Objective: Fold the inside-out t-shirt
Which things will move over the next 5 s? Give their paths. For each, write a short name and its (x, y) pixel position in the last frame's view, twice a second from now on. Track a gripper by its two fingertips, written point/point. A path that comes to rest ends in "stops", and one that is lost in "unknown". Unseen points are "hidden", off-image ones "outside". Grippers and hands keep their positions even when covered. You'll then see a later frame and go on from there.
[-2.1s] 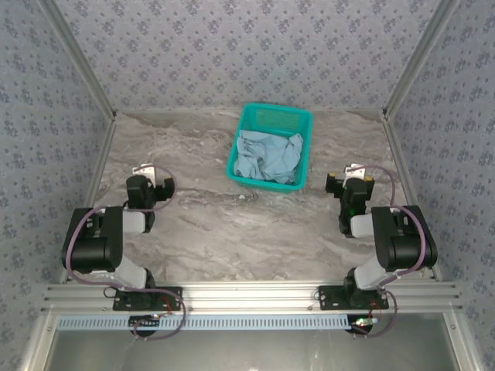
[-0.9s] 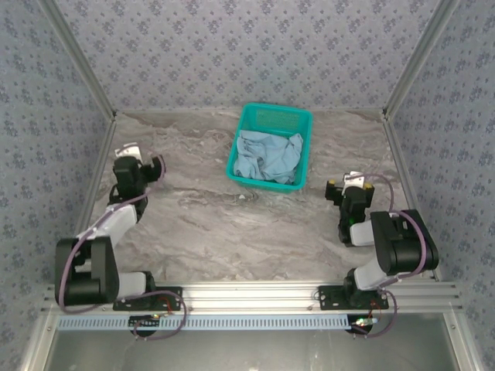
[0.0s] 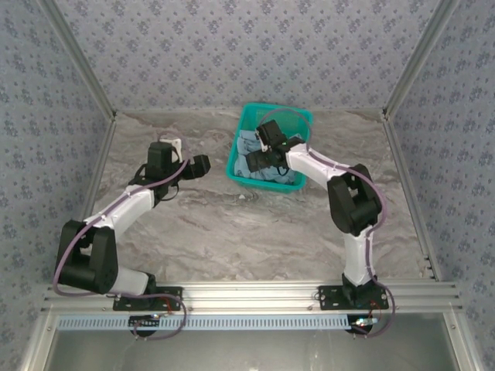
light blue t-shirt: (268, 157) (268, 158) (226, 166) (199, 178) (201, 196) (203, 209) stops
teal plastic basket: (270, 147) (270, 147) (270, 147) (270, 147) (270, 147) (282, 148) (336, 151) (353, 149) (342, 151) (349, 146) (359, 138)
robot's left gripper: (185, 165)/(206, 160) (183, 171)/(204, 166) (143, 172)/(164, 160) (110, 185)/(129, 165) (154, 195)/(174, 183) (171, 200)/(192, 190) (171, 197)/(192, 189) (174, 198)/(195, 191) stops
robot's right gripper: (254, 162)/(278, 155) (268, 155)/(268, 155) (240, 125)/(241, 125) (203, 189)/(210, 184) (251, 151)/(272, 144) (280, 152)/(296, 152) (347, 144)/(360, 148) (322, 147)/(343, 151) (299, 156)/(315, 157) (317, 146)/(324, 146) (326, 123)/(339, 121)

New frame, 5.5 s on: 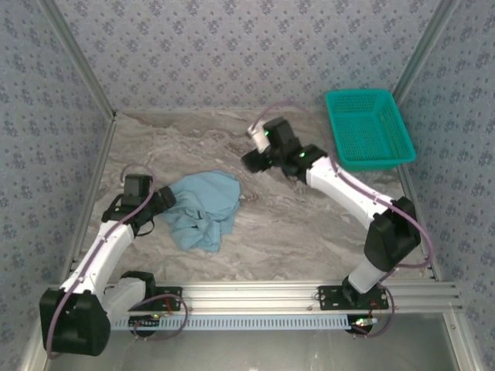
light blue t-shirt: (203, 209) (217, 197) (230, 184) (246, 177) (248, 191) (251, 191) (251, 193) (256, 194) (261, 195) (263, 188) (263, 169)
robot's left gripper: (146, 208)/(168, 196) (163, 210)/(170, 205) (186, 188)/(186, 188) (250, 123)/(251, 123) (203, 158)/(221, 155) (212, 168)/(229, 168) (210, 172)/(227, 171) (208, 173)/(225, 171) (240, 156)/(254, 160) (253, 165)/(261, 169) (237, 141)/(237, 141)
robot's right gripper: (249, 157)/(265, 146) (197, 208)/(206, 202) (214, 187)/(214, 187) (267, 145)/(268, 145) (256, 155)/(256, 155) (281, 159)/(297, 158) (276, 213)/(286, 211) (276, 208)/(277, 208) (315, 197)/(316, 197) (320, 196)/(320, 196) (341, 156)/(341, 156)

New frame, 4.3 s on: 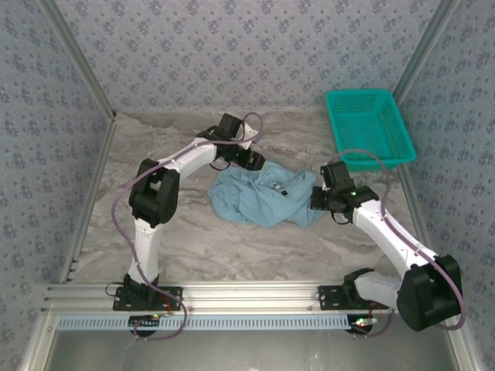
light blue t-shirt: (264, 196) (263, 176) (262, 157) (261, 145) (257, 164) (247, 185) (247, 184) (248, 183) (250, 182) stops
robot's left gripper: (252, 160)/(263, 165) (258, 162)/(258, 162) (177, 87)/(177, 87) (121, 81)/(121, 81) (164, 65)/(164, 65) (185, 101)/(200, 100) (205, 158)/(220, 158) (242, 211)/(254, 219) (266, 236)/(271, 250) (268, 241)/(268, 243) (267, 225)/(267, 225)
robot's right gripper: (319, 198)/(319, 198) (327, 185)/(327, 185) (371, 109)/(372, 109) (440, 83)/(441, 83) (368, 57)/(369, 56) (299, 115)/(312, 112) (278, 183)/(293, 181) (294, 195)/(304, 197) (304, 187)/(314, 190) (304, 190)/(314, 192) (295, 209)/(306, 209)

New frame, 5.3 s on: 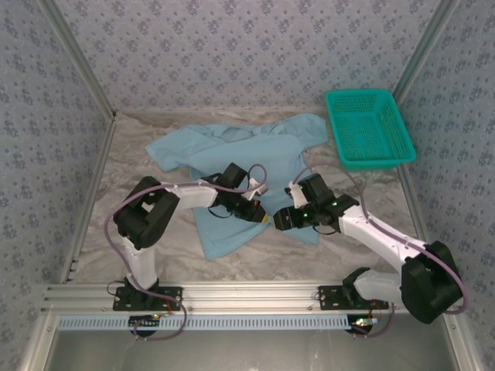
robot's left gripper: (266, 220)/(266, 220) (264, 215)/(264, 215) (256, 208)/(262, 209) (255, 214)/(262, 223) (258, 211)/(259, 211) (257, 214)/(257, 215) (253, 203)/(253, 203) (253, 189)/(253, 189) (250, 182)/(250, 182) (252, 177)/(252, 177) (256, 179)/(256, 179)
robot's right gripper: (276, 222)/(291, 218) (277, 227)/(288, 222) (283, 210)/(284, 210) (287, 209)/(287, 209) (287, 210)/(287, 210) (287, 211)/(287, 211) (284, 208)/(288, 207) (247, 218)/(253, 213) (250, 205)/(253, 203) (246, 200)/(249, 198) (250, 190)/(253, 189)

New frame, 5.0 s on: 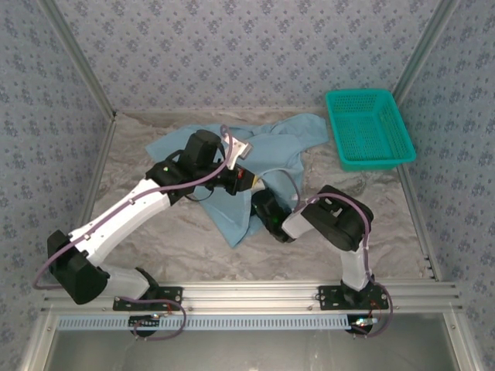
light blue t-shirt: (244, 169) (247, 165) (247, 167) (252, 168) (258, 166) (263, 165) (262, 165) (253, 161) (247, 160) (242, 167) (242, 167)
robot's left gripper: (256, 179)/(256, 179) (277, 177)/(277, 177) (299, 197)/(299, 197) (309, 205)/(309, 205) (316, 216)/(316, 216) (313, 206)/(313, 206) (269, 155)/(269, 155) (163, 107)/(163, 107) (185, 127)/(185, 127) (170, 131)/(170, 131) (198, 158)/(198, 158)
robot's right gripper: (249, 190)/(252, 189) (241, 177)/(246, 175) (247, 170)/(254, 169) (246, 163)/(257, 163) (250, 164)/(265, 162) (254, 167)/(264, 164) (265, 168)/(265, 168) (272, 176)/(272, 176) (249, 166)/(250, 166) (245, 165)/(246, 165) (246, 124)/(247, 124)

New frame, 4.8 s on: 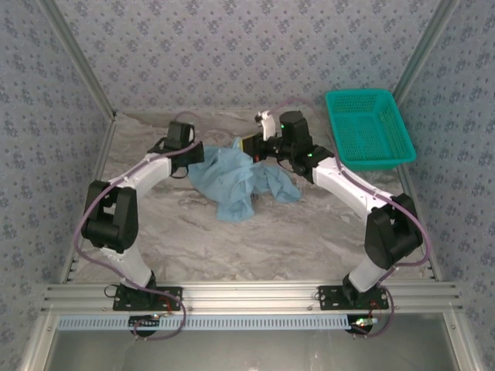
light blue t-shirt: (237, 178) (250, 150) (257, 146) (264, 142) (273, 131) (265, 143) (266, 131) (267, 129) (254, 134) (266, 141) (274, 162)
robot's left gripper: (196, 152)/(196, 152) (185, 160)/(192, 158) (240, 145)/(255, 154) (248, 175)/(248, 175) (232, 210)/(237, 214) (249, 145)/(264, 153) (231, 199)/(238, 202) (268, 183)/(279, 194) (279, 182)/(286, 190) (272, 213)/(279, 225) (212, 159)/(227, 163)
robot's right gripper: (240, 142)/(241, 142) (253, 102)/(253, 102) (249, 116)/(249, 116) (270, 94)/(270, 94) (290, 52)/(290, 52) (268, 82)/(268, 82) (273, 59)/(273, 59) (263, 65)/(263, 65) (257, 69)/(257, 69) (268, 70)/(269, 70) (271, 101)/(271, 101)

